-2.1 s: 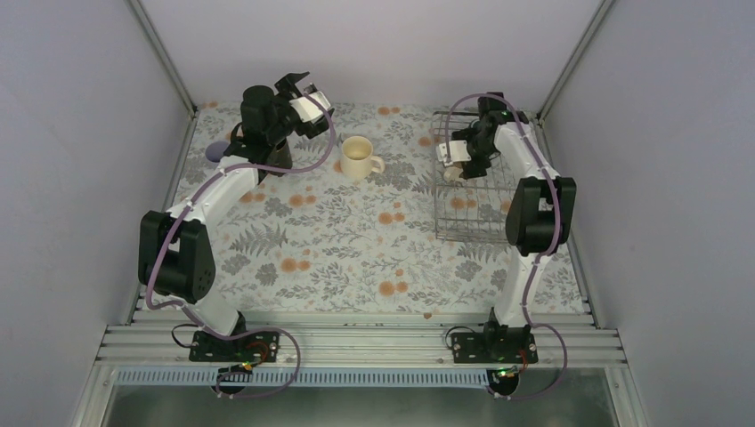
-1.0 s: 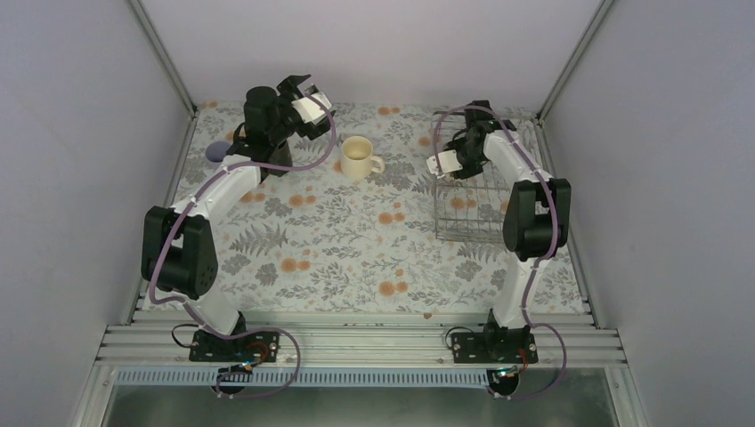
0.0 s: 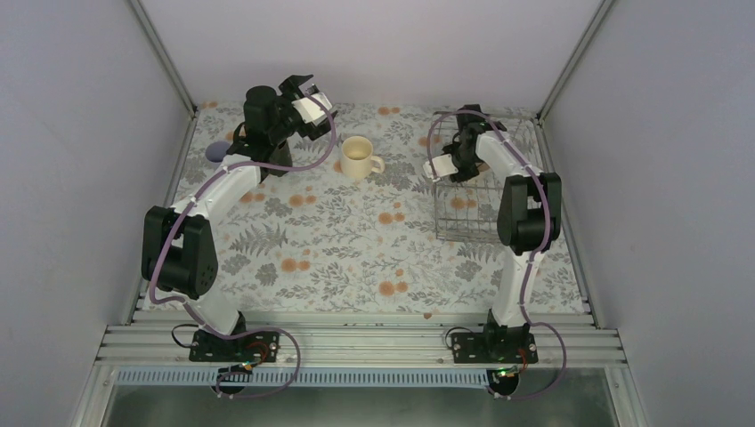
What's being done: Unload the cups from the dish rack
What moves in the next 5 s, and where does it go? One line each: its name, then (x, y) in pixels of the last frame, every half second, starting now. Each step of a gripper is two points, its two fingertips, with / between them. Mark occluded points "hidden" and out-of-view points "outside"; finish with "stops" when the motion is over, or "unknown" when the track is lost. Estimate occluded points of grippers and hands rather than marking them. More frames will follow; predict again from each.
cream mug: (470, 169) (472, 166) (474, 165) (473, 152) (459, 137) (437, 141) (420, 146) (411, 140) (409, 135) (406, 140) (346, 122)
robot's left gripper: (312, 77)/(336, 112) (313, 77)/(336, 112) (315, 78)/(337, 113) (318, 77)/(341, 112) (354, 90)/(374, 128) (384, 96)/(393, 136) (397, 105)/(397, 143) (404, 117)/(404, 130) (405, 115)/(405, 119) (406, 123)/(406, 125) (351, 96)/(352, 99)
robot's right gripper: (452, 179)/(447, 168) (456, 171)/(450, 159) (458, 170)/(456, 167) (455, 151)/(454, 147) (449, 126)/(450, 121) (431, 128)/(431, 122) (417, 130)/(417, 124) (409, 123)/(408, 117) (407, 117)/(407, 111) (406, 122)/(413, 80) (441, 99)/(466, 60)

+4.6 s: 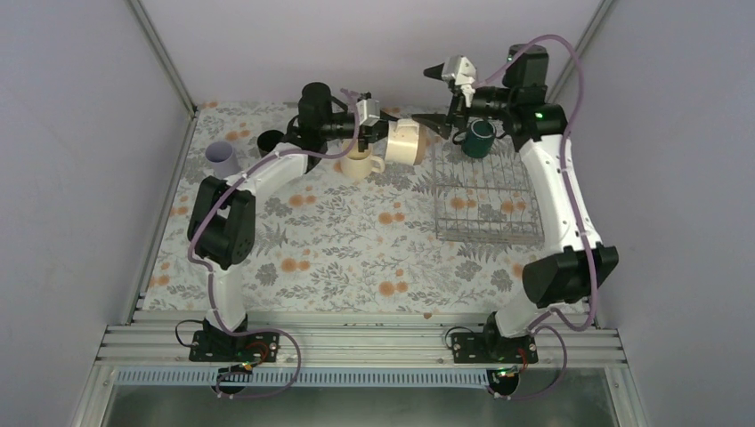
cream mug: (406, 143) (324, 115) (281, 183) (275, 203) stops
dark green mug: (477, 139) (477, 139) (477, 139) (477, 139) (477, 139) (477, 141) (487, 150) (494, 157) (496, 159) (493, 153) (488, 146)
robot's left gripper: (402, 123)/(403, 126) (318, 94)/(319, 97) (278, 178)/(278, 180) (276, 186)/(275, 188) (279, 188)/(279, 192) (286, 160)/(284, 181) (301, 145)/(297, 169) (307, 142)/(303, 167) (309, 139)/(307, 165) (313, 145)/(311, 170) (319, 137)/(318, 164)
robot's right gripper: (413, 116)/(426, 73) (445, 107)/(469, 73) (457, 149)/(470, 119) (460, 154)/(463, 124) (459, 155)/(462, 126) (461, 154)/(466, 126) (465, 163)/(471, 141) (477, 146)/(484, 118) (491, 176)/(483, 151) (492, 162)/(490, 156) (481, 147)/(480, 143)

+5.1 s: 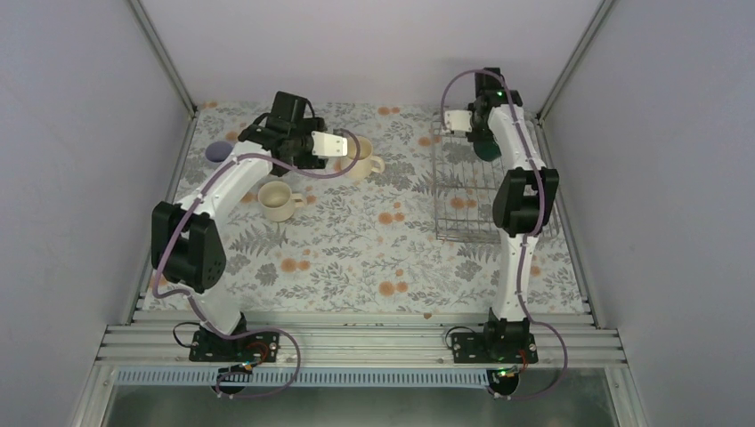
dark green mug: (486, 144) (473, 145) (459, 148) (451, 149) (447, 148) (440, 152) (420, 156) (370, 184) (337, 209) (344, 204) (346, 201)
robot's left gripper: (326, 130)/(327, 158) (364, 96)/(372, 129) (401, 100)/(409, 132) (428, 112)/(430, 142) (442, 123)/(442, 137) (442, 136)/(442, 138) (424, 140)/(424, 141) (350, 159)/(350, 161) (341, 197)/(341, 198) (349, 182)/(347, 193) (347, 152)/(344, 189)
robot's right gripper: (474, 134)/(474, 130) (460, 124)/(461, 119) (451, 127)/(452, 122) (447, 125)/(448, 120) (443, 121)/(443, 117) (442, 130)/(454, 95) (482, 114)/(509, 76) (478, 137)/(502, 107) (477, 160)/(502, 131) (476, 167)/(504, 137) (478, 178)/(510, 148)

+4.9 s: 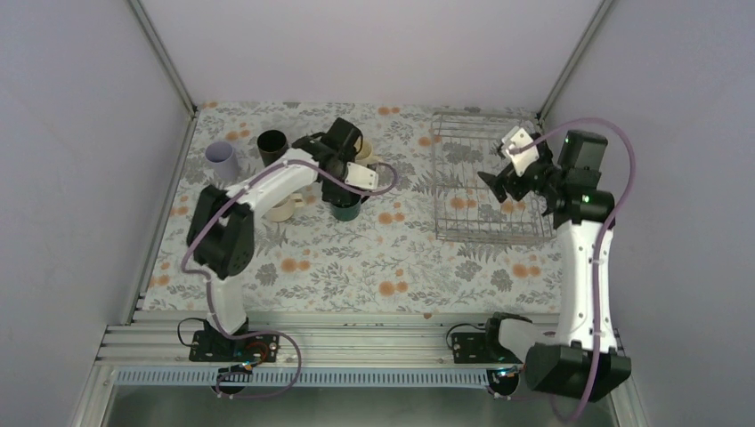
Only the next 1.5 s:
robot's left gripper: (349, 162)/(345, 197) (245, 139)/(280, 172) (222, 204)/(264, 216) (213, 212)/(255, 215)
robot's right gripper: (479, 173)/(510, 142) (473, 212)/(511, 189) (505, 206)/(552, 207) (483, 216)/(524, 210)

